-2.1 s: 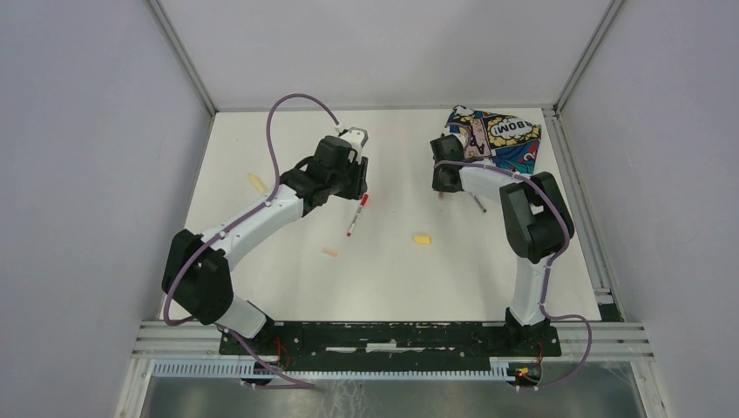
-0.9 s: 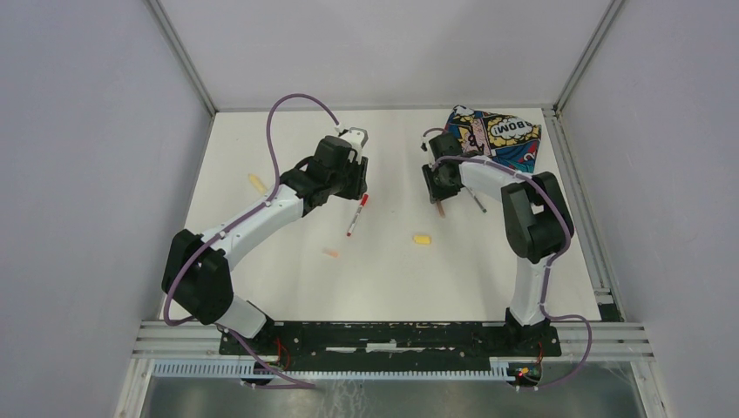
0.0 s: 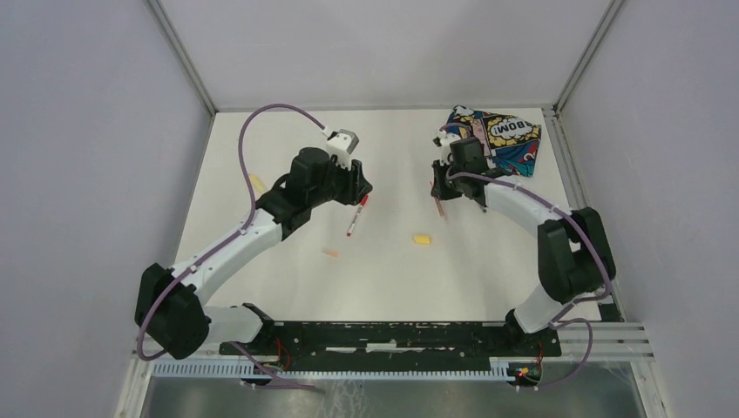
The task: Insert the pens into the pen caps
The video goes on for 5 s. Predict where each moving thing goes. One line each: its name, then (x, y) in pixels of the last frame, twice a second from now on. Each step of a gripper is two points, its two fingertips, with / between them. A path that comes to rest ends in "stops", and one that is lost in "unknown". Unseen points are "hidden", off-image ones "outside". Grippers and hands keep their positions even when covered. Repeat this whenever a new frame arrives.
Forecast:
orange pen: (438, 200) (421, 183) (414, 176) (405, 172) (398, 173) (395, 172) (373, 159) (338, 141) (316, 141) (294, 142) (284, 142)
robot's left gripper: (362, 183)/(372, 187) (372, 164)/(381, 171) (393, 169)/(400, 177) (400, 175)/(405, 184) (402, 177)/(406, 184) (404, 179)/(405, 181) (390, 171)/(392, 172) (338, 142)/(340, 142) (303, 138)/(306, 138) (285, 139)/(287, 138) (283, 139)/(286, 139)
robot's right gripper: (434, 193)/(436, 192) (420, 177)/(422, 177) (422, 158)/(422, 158) (405, 166)/(406, 166) (398, 167)/(398, 166) (396, 165)/(398, 163) (404, 171)/(413, 163) (388, 213)/(400, 208) (336, 248)/(346, 237) (322, 254)/(330, 243) (325, 252)/(331, 242)

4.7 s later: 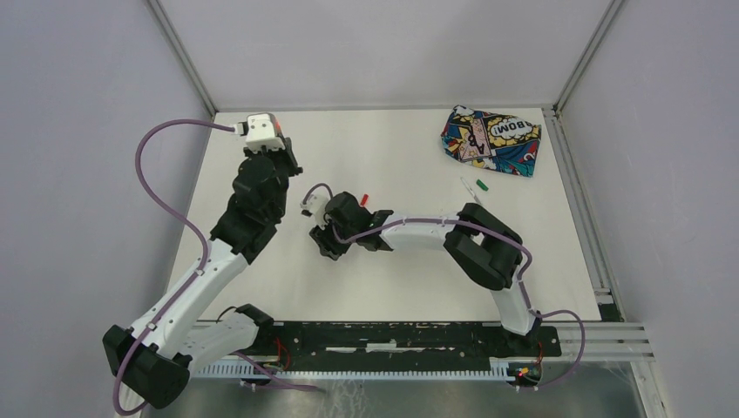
orange pen: (284, 142) (283, 142) (283, 142) (284, 142) (289, 142) (289, 142) (289, 142) (295, 141) (319, 142) (368, 153) (406, 171)
translucent orange pen cap: hidden hidden hidden hidden hidden hidden (419, 266) (418, 265) hidden hidden (447, 161)
robot's left gripper: (284, 138)/(286, 138) (282, 139)/(285, 139) (282, 139)/(285, 139) (283, 139)/(286, 139) (289, 140)/(291, 140) (290, 140)/(292, 140) (290, 140)/(292, 140) (291, 140)/(293, 140) (323, 143)/(326, 144) (387, 147)/(388, 149) (415, 178)/(417, 180)
robot's right gripper: (322, 252)/(330, 241) (328, 250)/(333, 242) (332, 250)/(334, 246) (363, 258)/(365, 255) (409, 263)/(411, 261) (416, 265)/(421, 260) (414, 263)/(419, 258) (416, 261)/(417, 259) (395, 224)/(396, 222) (421, 177)/(423, 175) (451, 154)/(453, 154)

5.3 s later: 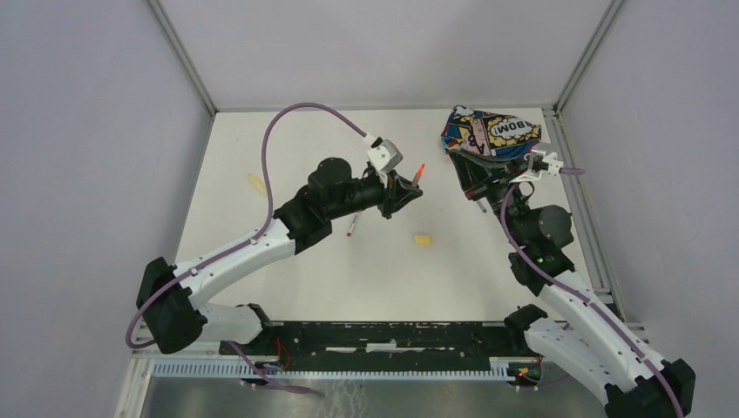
translucent orange pen cap: (447, 150) (438, 157) (432, 162) (429, 163) (426, 164) (425, 166) stops
robot's right gripper: (453, 149)/(455, 148) (437, 153)/(439, 152) (435, 155)/(437, 154) (431, 157)/(433, 156) (428, 160)/(429, 159) (426, 160)/(427, 159) (423, 163)/(424, 162) (418, 171)/(421, 168) (413, 184)/(422, 177) (424, 164)/(440, 154) (414, 154)/(424, 148)

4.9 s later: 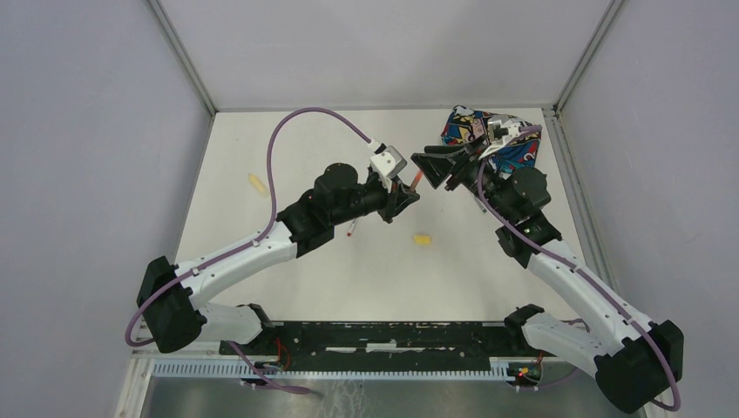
orange pen: (411, 188) (411, 188) (411, 189) (416, 194) (415, 210) (413, 221) (412, 214) (411, 203) (410, 192) (415, 198) (417, 201)
translucent orange pen cap: (421, 170) (421, 170) (421, 171) (429, 177) (429, 196) (427, 207) (424, 200) (421, 187) (419, 175) (425, 182) (426, 186)
robot's left gripper: (418, 193)/(419, 195) (417, 193)/(419, 195) (417, 193)/(418, 195) (421, 195)/(423, 197) (418, 213)/(420, 215) (414, 226)/(416, 227) (413, 224)/(414, 226) (421, 209)/(422, 211) (417, 193)/(418, 195) (423, 208)/(424, 211) (423, 212)/(424, 214)
robot's right gripper: (414, 154)/(426, 147) (414, 154)/(417, 152) (415, 155)/(417, 154) (421, 162)/(423, 161) (419, 184)/(422, 183) (418, 200)/(420, 199) (415, 195)/(417, 195) (418, 177)/(423, 175) (435, 186)/(450, 177) (429, 180)/(445, 174) (430, 175)/(447, 166)

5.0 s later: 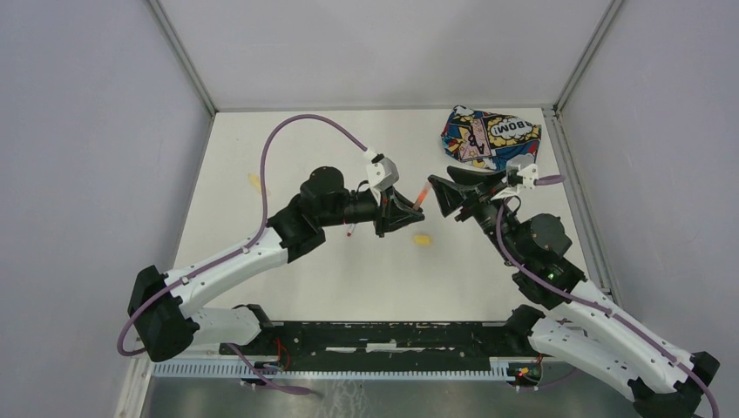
orange pen: (417, 201) (396, 200) (380, 208) (368, 221) stops
translucent orange pen cap: (426, 186) (405, 187) hidden hidden hidden hidden hidden (374, 209) stops
robot's left gripper: (423, 212)/(424, 214) (405, 208)/(407, 210) (369, 222)/(370, 223) (367, 222)/(369, 223) (363, 226)/(366, 227) (362, 225)/(367, 227) (372, 177)/(380, 180) (371, 159)/(378, 162) (369, 165)/(377, 169) stops
robot's right gripper: (430, 175)/(447, 166) (442, 185)/(462, 182) (429, 208)/(449, 202) (428, 213)/(448, 208) (429, 215)/(449, 210) (430, 216)/(450, 210) (447, 205)/(468, 199) (465, 209)/(485, 206) (473, 199)/(491, 198) (474, 201)/(487, 200) (479, 202)/(483, 201)

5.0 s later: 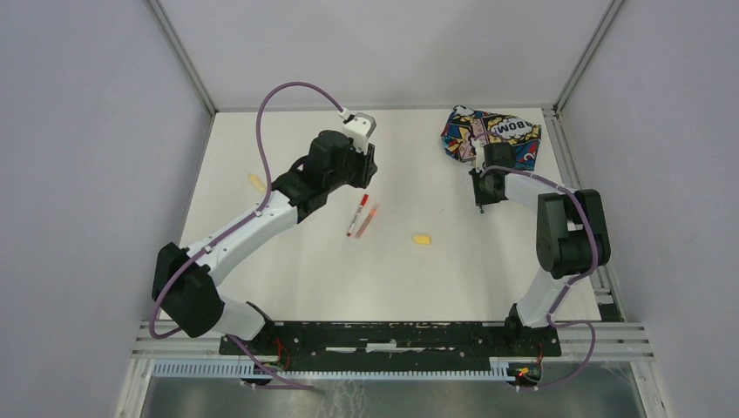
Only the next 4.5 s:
white pen with green end: (475, 193) (462, 197) (440, 190) (420, 172) (413, 168) (405, 167) (402, 167) (403, 163) (393, 162) (383, 162)
robot's left gripper: (368, 165)/(376, 168) (367, 163)/(375, 166) (374, 164)/(383, 169) (387, 154)/(396, 161) (397, 161)/(406, 168) (405, 168)/(412, 174) (410, 168)/(413, 171) (412, 165)/(413, 166) (395, 164)/(396, 165) (390, 169)/(391, 169)
robot's right gripper: (479, 202)/(483, 201) (462, 211)/(464, 210) (441, 199)/(443, 199) (420, 185)/(421, 184) (411, 181)/(412, 181) (403, 182)/(404, 181) (399, 182)/(400, 181) (401, 179)/(407, 175) (454, 170)/(471, 166) (472, 181)/(487, 177)

